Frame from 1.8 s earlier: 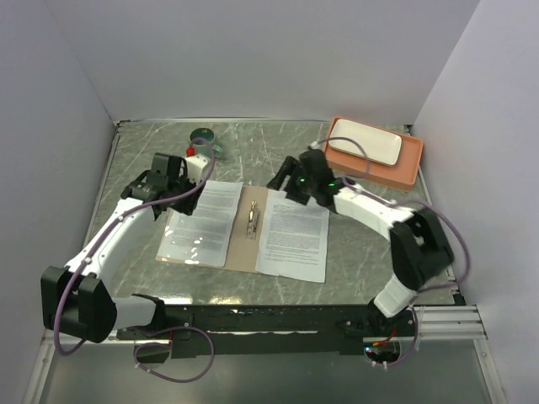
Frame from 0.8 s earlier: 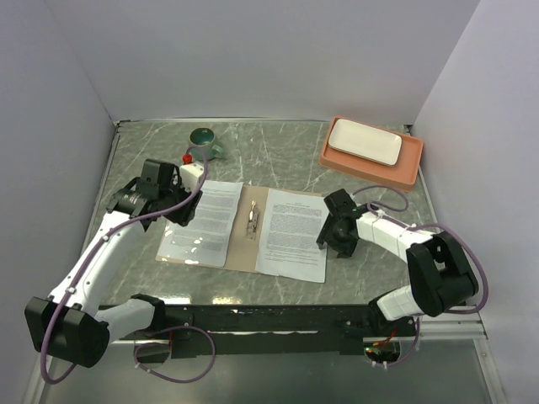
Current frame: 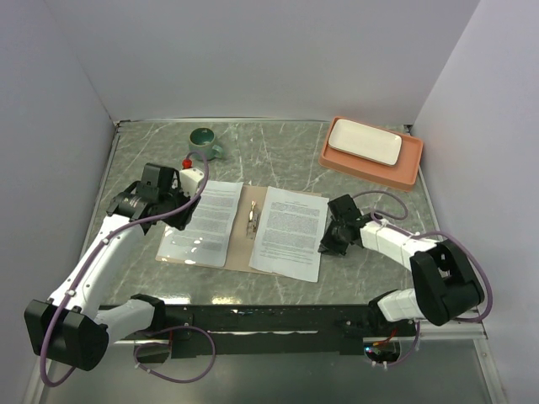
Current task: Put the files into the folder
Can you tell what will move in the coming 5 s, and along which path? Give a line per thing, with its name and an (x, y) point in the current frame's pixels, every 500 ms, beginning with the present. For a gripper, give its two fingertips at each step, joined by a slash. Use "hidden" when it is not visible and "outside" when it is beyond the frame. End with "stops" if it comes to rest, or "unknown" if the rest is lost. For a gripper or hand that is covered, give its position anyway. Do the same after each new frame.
robot's left gripper: (180, 213)/(190, 220) (180, 214)/(190, 221) (180, 213)/(191, 220) (180, 213)/(190, 220) (179, 213)/(190, 220) (180, 207)/(200, 220) (198, 189)/(217, 199) (193, 199)/(211, 209) (190, 207)/(208, 217) stops
robot's right gripper: (320, 250)/(321, 251) (321, 249)/(321, 249) (316, 244)/(316, 244) (314, 242)/(314, 242) (309, 238)/(317, 241) (305, 233)/(319, 237) (281, 199)/(289, 202) (257, 184)/(264, 188) (249, 190)/(257, 194) (245, 191)/(253, 195) (244, 197)/(252, 201)

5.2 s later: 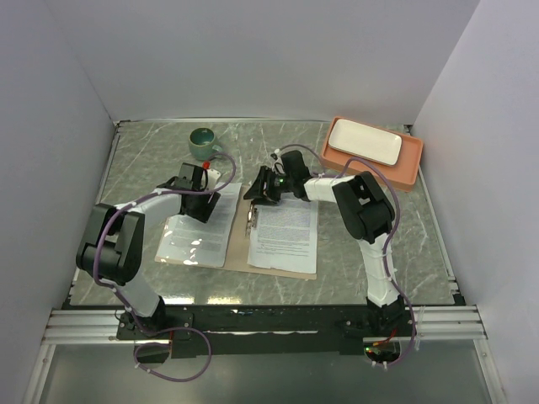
robot's right gripper: (244, 198)/(251, 202) (240, 196)/(246, 201) (238, 198)/(244, 203) (234, 204)/(240, 208) (236, 205)/(242, 210) (258, 163)/(267, 166) (273, 177)/(279, 178) (276, 180)/(282, 181) (274, 184)/(280, 186) (272, 185)/(279, 187) (291, 180)/(305, 184)

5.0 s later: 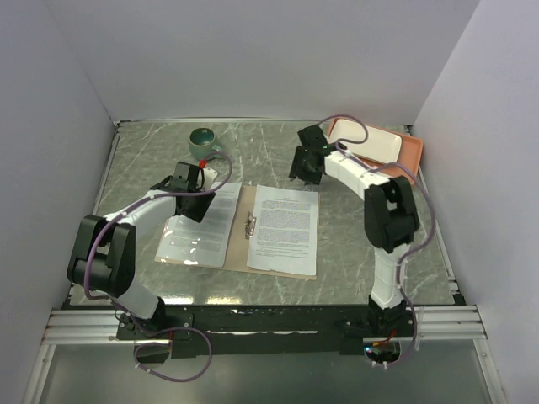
robot's left gripper: (186, 208)/(201, 216) (185, 210)/(200, 218) (188, 196)/(204, 204) (226, 179)/(249, 194) (234, 187)/(257, 198) (240, 179)/(264, 188) (244, 180)/(269, 190) (243, 195)/(266, 204) stops
robot's right gripper: (291, 180)/(305, 184) (310, 216)/(322, 220) (307, 217)/(317, 222) (305, 211)/(315, 216) (306, 210)/(317, 213) (310, 203)/(310, 203) (294, 210)/(294, 210) (279, 217)/(279, 217) (265, 209)/(265, 209) (252, 206)/(252, 206) (245, 209)/(245, 209)

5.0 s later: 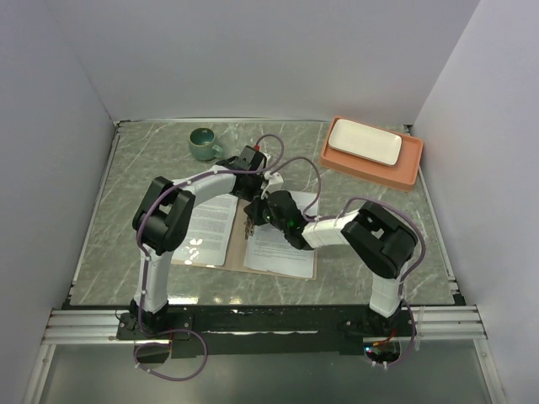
robot's right gripper: (245, 208)/(245, 208) (242, 214)/(242, 214) (240, 216)/(240, 216) (239, 216)/(239, 216) (235, 218)/(235, 218) (235, 220)/(235, 220) (235, 223)/(235, 223) (237, 225)/(237, 225) (238, 227)/(238, 227) (238, 229)/(238, 229) (239, 232)/(239, 232)

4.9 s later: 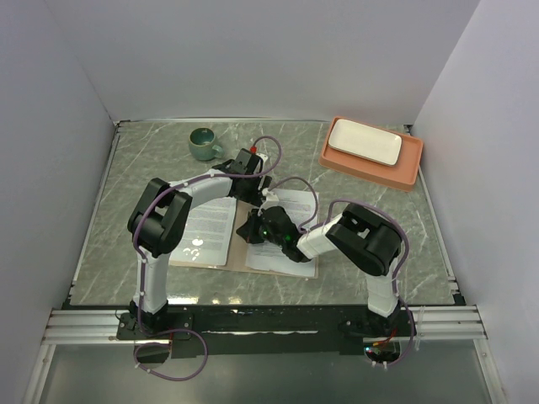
robot's left gripper: (241, 197)/(260, 204) (240, 196)/(260, 204) (240, 196)/(259, 204) (239, 196)/(258, 203) (239, 198)/(258, 206) (238, 190)/(258, 197) (221, 166)/(243, 172) (151, 190)/(172, 190) (157, 206)/(176, 205) (159, 214)/(178, 212) (159, 219)/(178, 217)
robot's right gripper: (239, 232)/(239, 232) (241, 232)/(241, 232) (240, 232)/(240, 232) (237, 234)/(237, 234) (242, 232)/(242, 232) (238, 223)/(239, 223) (243, 212)/(257, 211) (246, 215)/(260, 213) (251, 222)/(263, 220) (249, 223)/(257, 221) (248, 222)/(255, 223)

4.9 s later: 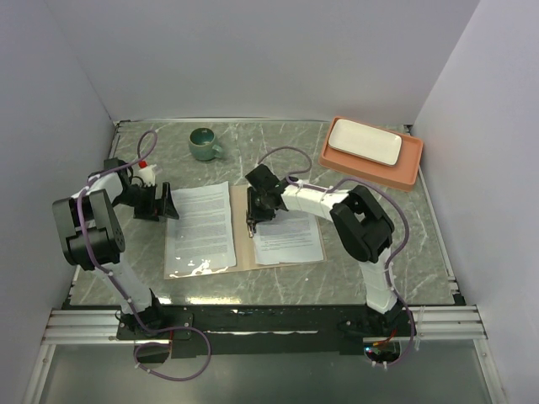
stack of printed white papers: (286, 222) (277, 222) (279, 223) (282, 224) (283, 225) (281, 226) (272, 226) (269, 227) (283, 227) stops
brown folder with metal clip and plastic sleeve: (243, 227) (234, 227) (236, 227) (238, 227) (239, 225) (242, 222) (247, 223) (252, 224) (263, 224) (270, 224) (277, 222)
robot's left gripper: (159, 219)/(178, 217) (157, 218)/(177, 217) (159, 217)/(179, 215) (164, 214)/(183, 213) (166, 202)/(185, 202) (171, 187)/(189, 188) (200, 178)/(217, 181) (222, 171)/(238, 175) (222, 172)/(238, 176) (243, 169)/(259, 173) (276, 171)/(292, 177)
robot's right gripper: (249, 222)/(255, 222) (247, 223)/(247, 223) (241, 220)/(249, 222) (244, 223)/(253, 223) (246, 224)/(255, 223) (245, 225)/(254, 224) (241, 226)/(250, 226) (223, 224)/(233, 227) (242, 216)/(261, 226) (262, 208)/(276, 223) (312, 175)/(330, 188)

